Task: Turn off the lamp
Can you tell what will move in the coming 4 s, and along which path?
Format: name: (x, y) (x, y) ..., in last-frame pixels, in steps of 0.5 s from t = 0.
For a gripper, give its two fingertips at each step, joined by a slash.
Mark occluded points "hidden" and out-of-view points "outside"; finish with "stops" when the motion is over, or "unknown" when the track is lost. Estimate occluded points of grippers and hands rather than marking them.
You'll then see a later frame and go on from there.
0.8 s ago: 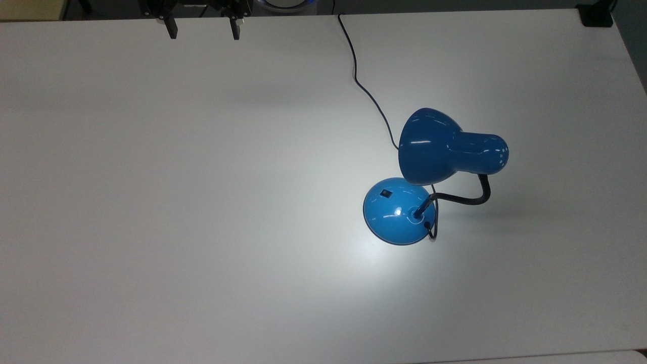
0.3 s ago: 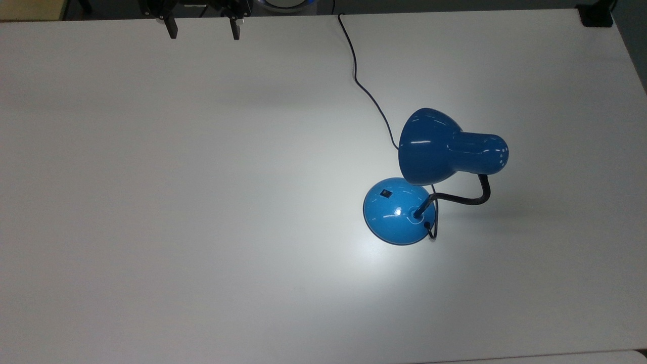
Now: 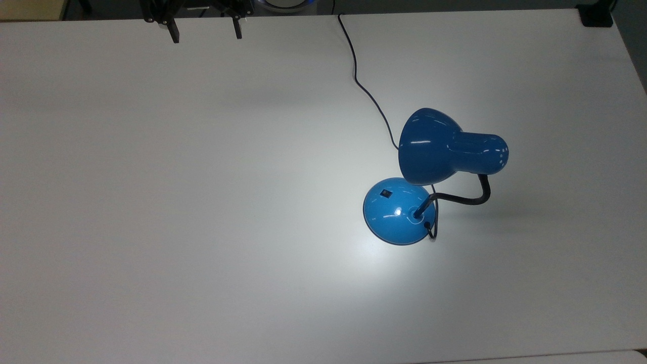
gripper: (182, 40)/(237, 36) (244, 91)/(285, 78) (340, 149)/(340, 149) (375, 184)/(375, 184) (381, 191)/(382, 191) (382, 195)/(382, 195) (383, 195)/(383, 195) (383, 191)/(383, 191) (311, 115)/(325, 114)

